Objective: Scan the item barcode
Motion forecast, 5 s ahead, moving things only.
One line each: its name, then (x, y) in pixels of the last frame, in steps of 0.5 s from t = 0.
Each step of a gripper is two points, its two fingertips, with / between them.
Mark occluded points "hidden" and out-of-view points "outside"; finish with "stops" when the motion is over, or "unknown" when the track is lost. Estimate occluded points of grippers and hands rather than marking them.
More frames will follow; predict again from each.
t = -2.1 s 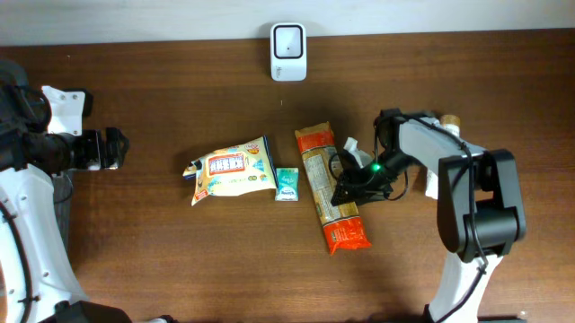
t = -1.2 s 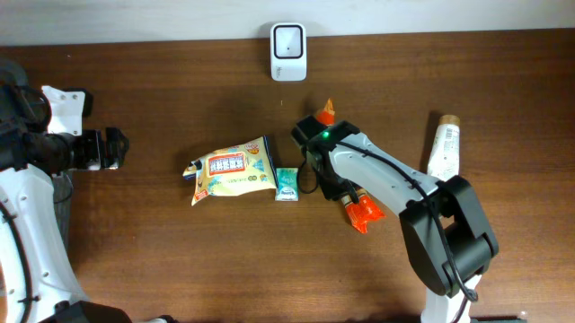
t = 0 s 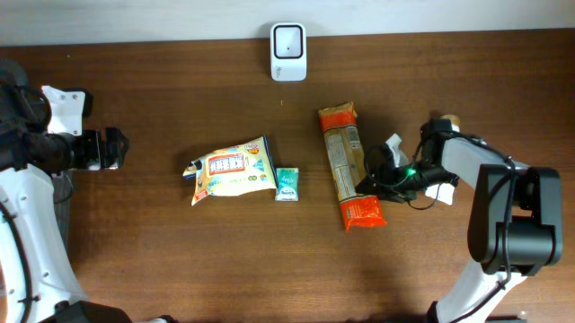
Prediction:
orange spaghetti packet: (351, 167) (344, 168) (338, 163) (367, 160) (344, 158) (334, 160) (332, 145) (326, 106) (328, 87) (316, 36) (315, 44)
robot's right gripper: (358, 192)/(370, 196) (356, 196)/(356, 196) (353, 188)/(354, 188) (376, 186)/(376, 186) (348, 192)/(354, 188) (342, 190)/(367, 179) (329, 180)/(333, 179) (318, 143)/(319, 144) (336, 117)/(340, 115) (339, 53)/(341, 51) (342, 61)/(344, 59)

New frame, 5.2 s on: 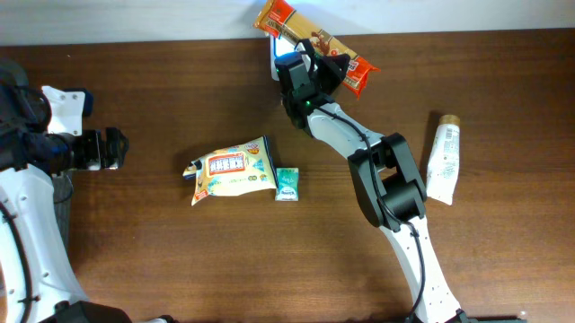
orange spaghetti packet: (314, 47) (338, 72) (387, 126) (415, 158) stops
small teal tissue pack: (287, 184) (287, 184) (287, 184) (287, 184) (287, 184) (287, 183) (288, 183) (295, 167) (303, 146) (312, 126) (311, 112)
robot's right gripper: (342, 61)/(344, 59) (342, 69)/(345, 66) (404, 150)/(409, 151) (408, 159)/(429, 165) (328, 142)/(342, 143) (291, 189)/(302, 190) (297, 188)/(306, 190) (289, 191)/(293, 192) (311, 156)/(311, 156) (319, 135)/(319, 135) (319, 117)/(319, 117)

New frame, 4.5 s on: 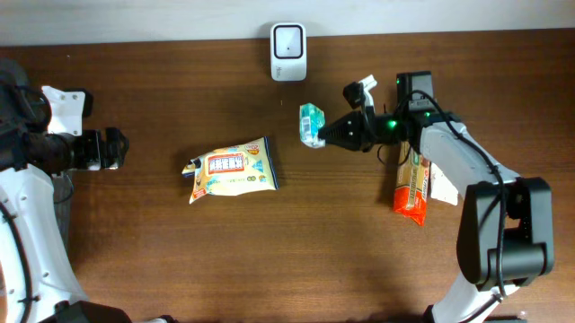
small teal tissue pack: (312, 126) (311, 112) (309, 107) (302, 134) hidden hidden (287, 33) (287, 33) hidden (377, 171) (380, 173)
robot's right gripper: (319, 135)/(319, 135) (319, 117)/(319, 117) (312, 115)/(312, 115) (315, 113)/(315, 113) (317, 4)/(317, 4) (294, 37)/(294, 36) (293, 37)/(293, 37) (294, 45)/(294, 44) (349, 108)/(349, 108) (376, 173)/(394, 173) (305, 127)/(324, 126)

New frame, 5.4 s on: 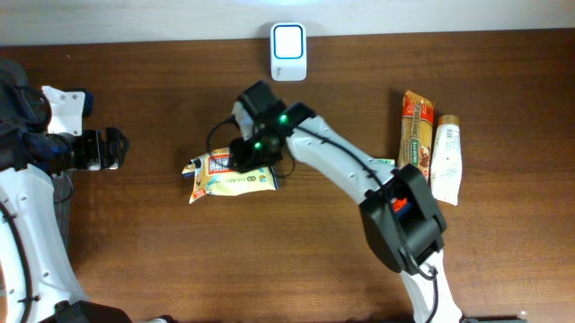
pale yellow snack bag: (233, 170) (233, 170) (236, 168) (255, 154) (257, 178) (258, 184) (259, 182) (261, 177) (246, 196) (243, 200) (246, 193)
robot's right gripper: (230, 167)/(242, 164) (200, 185)/(221, 170) (197, 179)/(214, 165) (246, 162)/(246, 162) (227, 157)/(227, 157) (251, 183)/(266, 181) (226, 208)/(245, 181) (256, 191)/(257, 190) (243, 179)/(243, 179) (259, 191)/(266, 188) (265, 136)/(284, 129)

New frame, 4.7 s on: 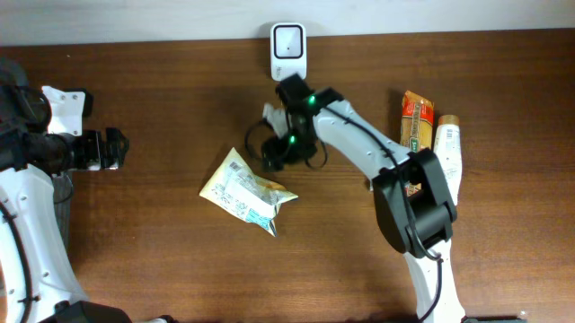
pale yellow snack bag: (246, 193) (246, 193) (247, 185) (248, 171) (249, 167) (245, 170) (260, 153) (290, 121) (298, 118) (299, 121) hidden
robot's right gripper: (264, 165)/(282, 158) (249, 160)/(269, 153) (233, 242)/(250, 233) (256, 187)/(279, 180) (270, 156)/(299, 149) (259, 166)/(266, 165) (281, 153)/(281, 153) (320, 105)/(320, 105) (320, 106)/(320, 106) (321, 89)/(322, 89) (312, 7)/(312, 7)

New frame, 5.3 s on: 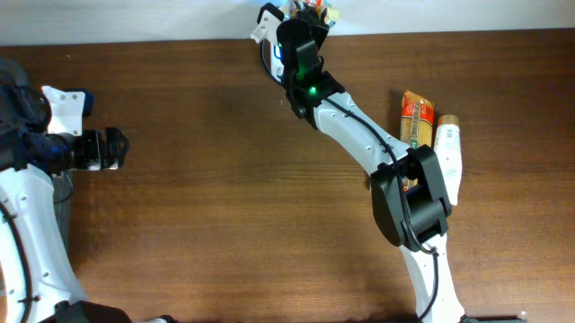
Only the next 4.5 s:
pale yellow snack bag: (307, 14) (305, 21) (305, 21) (345, 38) (384, 87) (404, 140) stops
robot's right gripper: (308, 12)/(309, 12) (304, 20)/(304, 20) (305, 20)/(305, 20) (324, 15)/(324, 15) (459, 115)/(460, 115) (443, 109)/(481, 120) (389, 128)/(438, 111) (410, 90)/(470, 70) (416, 134)/(478, 118) (392, 198)/(441, 186)

